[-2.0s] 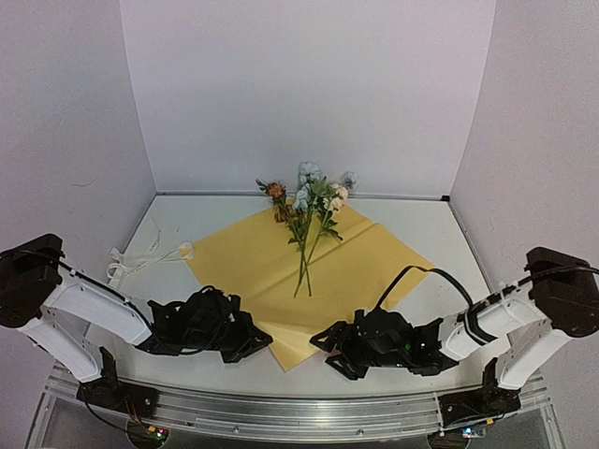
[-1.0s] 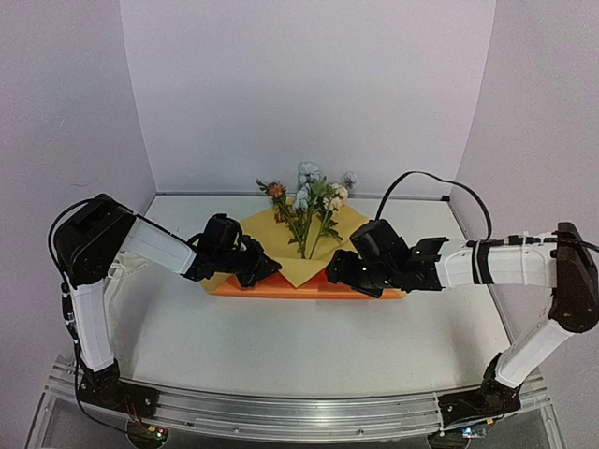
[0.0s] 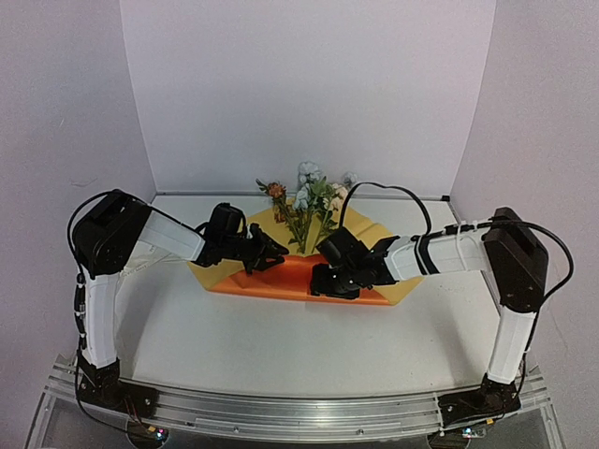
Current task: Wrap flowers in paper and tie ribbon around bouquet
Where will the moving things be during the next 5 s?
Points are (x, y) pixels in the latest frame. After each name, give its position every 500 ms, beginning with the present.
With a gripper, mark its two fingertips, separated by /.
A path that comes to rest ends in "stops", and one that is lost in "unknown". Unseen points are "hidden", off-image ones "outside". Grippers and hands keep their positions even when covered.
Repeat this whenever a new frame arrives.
left gripper: (288, 251)/(285, 260) (287, 236)/(272, 254) (288, 263)/(275, 274) (293, 289)/(285, 294) (295, 287)/(288, 292) (294, 286)/(287, 291) (292, 284)/(285, 289) (292, 283)/(285, 289) (291, 279)/(282, 284) (289, 273)/(278, 279) (284, 294)/(277, 299)
right gripper: (311, 285)/(312, 294) (317, 279)/(317, 285) (318, 279)/(318, 284) (320, 270)/(320, 275) (324, 269)/(323, 275) (327, 284)/(327, 290) (328, 284)/(329, 290) (328, 283)/(330, 288) (341, 284)/(344, 287) stops

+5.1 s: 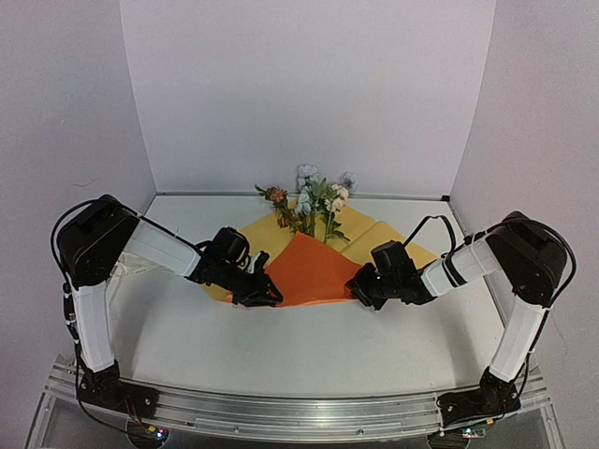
left gripper: (283, 299)/(276, 304) (241, 298)/(235, 304) (256, 268)/(248, 273) (262, 277)/(255, 282) (268, 287)/(262, 291) (273, 293)/(268, 298) (274, 291)/(268, 296) (274, 289)/(268, 294) (301, 269)/(293, 274) (333, 285)/(325, 289) (355, 294)/(348, 298)
right gripper: (344, 284)/(348, 288) (344, 284)/(348, 288) (344, 284)/(348, 288) (368, 284)/(373, 292) (393, 284)/(397, 295) (411, 284)/(415, 297) (405, 282)/(409, 292) (399, 280)/(402, 287) (400, 288)/(402, 292) (399, 293)/(401, 296) (400, 296)/(402, 299)

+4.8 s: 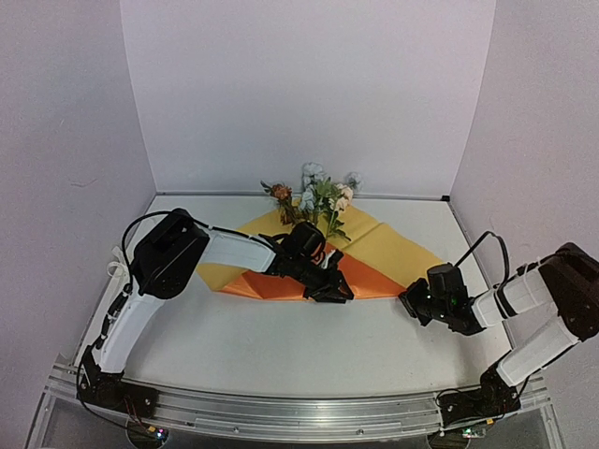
yellow and orange wrapping paper: (316, 259) (316, 259) (315, 257) (316, 258) (318, 261) (320, 264) (310, 265) (302, 265) stops
bunch of artificial flowers: (312, 210) (312, 210) (312, 210) (313, 211) (320, 214) (328, 218) stops
left gripper: (354, 297)/(346, 301) (357, 291)/(349, 294) (357, 289)/(350, 294) (358, 290)/(352, 295) (361, 294)/(354, 299) (364, 299)/(357, 303) (364, 299)/(357, 304) (326, 281)/(320, 287) (297, 286)/(292, 292) (296, 294)/(289, 299) (307, 269)/(297, 276)
right gripper: (398, 296)/(401, 299) (401, 294)/(403, 299) (397, 288)/(402, 297) (398, 282)/(410, 298) (406, 282)/(413, 294) (415, 281)/(417, 289) (386, 273)/(386, 280) (364, 270)/(364, 276) (350, 272)/(349, 278) (334, 279)/(333, 285) (328, 288)/(327, 294)

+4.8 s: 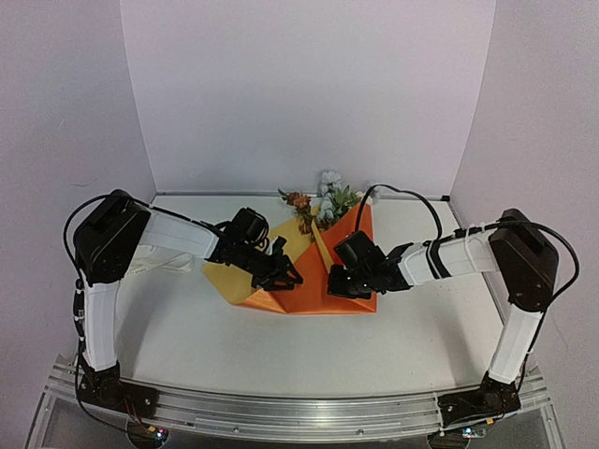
left gripper: (302, 282)/(294, 287) (317, 244)/(304, 253) (318, 239)/(307, 246) (315, 242)/(309, 245) (316, 242)/(311, 245) (317, 241)/(312, 244) (318, 241)/(313, 244) (317, 244)/(312, 248) (315, 247)/(310, 251) stops
right gripper: (328, 287)/(328, 293) (327, 290)/(327, 295) (331, 275)/(334, 280) (336, 257)/(342, 261) (343, 242)/(349, 250) (349, 230)/(356, 241) (355, 219)/(362, 234) (361, 219)/(367, 236) (366, 219)/(372, 238) (372, 221)/(378, 241) (376, 225)/(381, 247)

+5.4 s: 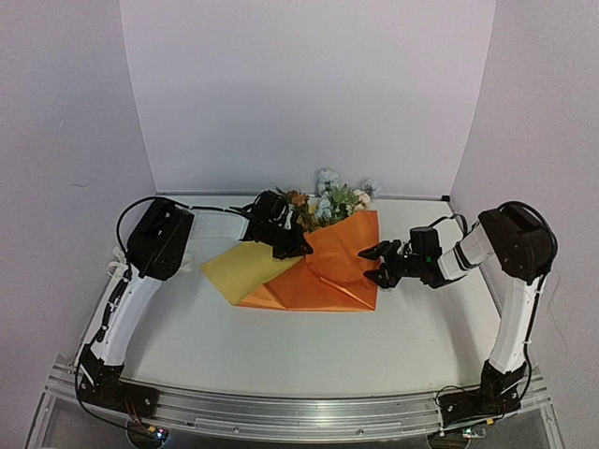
left gripper: (314, 251)/(308, 254) (314, 252)/(309, 255) (314, 253)/(309, 255) (314, 253)/(309, 255) (314, 253)/(308, 255) (307, 248)/(300, 253) (290, 238)/(278, 246) (264, 250)/(250, 262) (240, 287)/(228, 299) (246, 292)/(239, 302) (245, 298)/(241, 304)
right gripper: (358, 254)/(363, 273) (364, 233)/(368, 253) (370, 214)/(373, 234) (377, 199)/(379, 220) (362, 224)/(368, 240) (336, 265)/(342, 277) (328, 272)/(334, 283) (323, 276)/(329, 287) stops

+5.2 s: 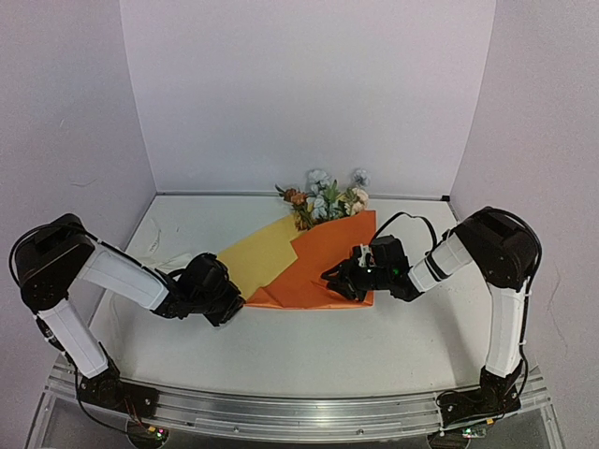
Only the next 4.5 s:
yellow and orange wrapping paper: (299, 264) (308, 263) (317, 261) (316, 264) (310, 267) (303, 271) stops
left gripper: (245, 300)/(242, 305) (262, 281)/(260, 286) (280, 262)/(278, 266) (276, 264)/(270, 272) (261, 278)/(250, 289) (247, 291)/(229, 307) (254, 290)/(235, 309) (261, 289)/(241, 311) (271, 290)/(251, 313) (285, 292)/(266, 314)
right gripper: (321, 276)/(327, 286) (315, 281)/(320, 291) (309, 286)/(314, 295) (308, 288)/(313, 297) (310, 289)/(315, 298) (312, 290)/(316, 298) (310, 289)/(315, 298) stops

